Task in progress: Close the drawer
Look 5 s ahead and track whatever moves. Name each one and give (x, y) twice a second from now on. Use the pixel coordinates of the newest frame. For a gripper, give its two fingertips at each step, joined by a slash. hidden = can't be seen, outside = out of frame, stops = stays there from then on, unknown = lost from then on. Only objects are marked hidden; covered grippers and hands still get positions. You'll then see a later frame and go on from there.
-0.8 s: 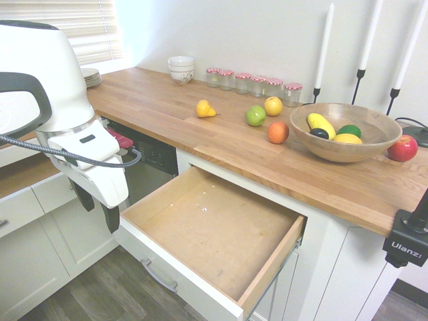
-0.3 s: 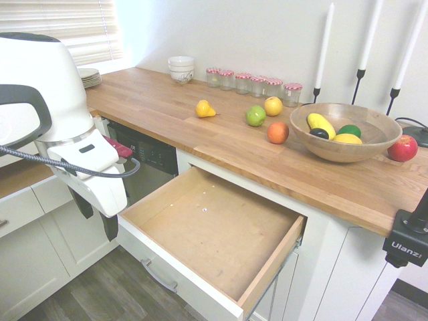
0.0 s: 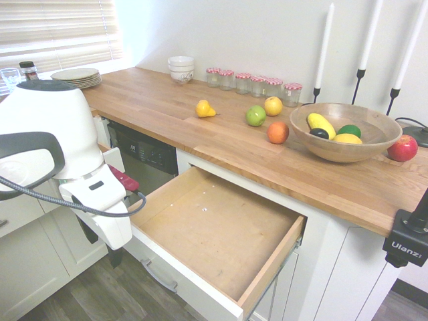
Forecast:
white-fronted wooden drawer: (209, 237) (209, 237) (209, 237) (209, 237) (209, 237) (209, 237) (212, 233) (221, 225) (230, 216) (239, 207) (247, 200)
white robot gripper with black fingers: (93, 243)/(114, 267) (103, 285)/(124, 311) (114, 290)/(136, 315) (124, 291)/(145, 314) (132, 290)/(147, 307) (141, 294)/(148, 301) (153, 287)/(156, 290) (167, 269)/(170, 271) (181, 252)/(184, 253) (194, 239)/(196, 240) (205, 228)/(207, 230)

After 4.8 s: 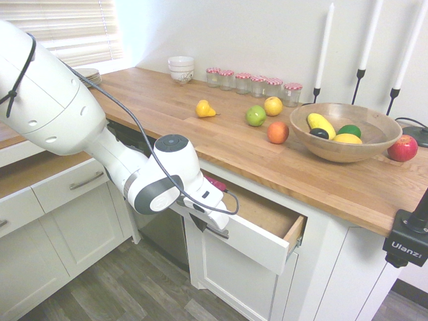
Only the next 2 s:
white-fronted wooden drawer: (245, 202) (250, 197) (256, 191) (259, 188) (261, 187)
white robot gripper with black fingers: (201, 231)/(203, 232) (209, 224)/(212, 226) (217, 218)/(220, 220) stops

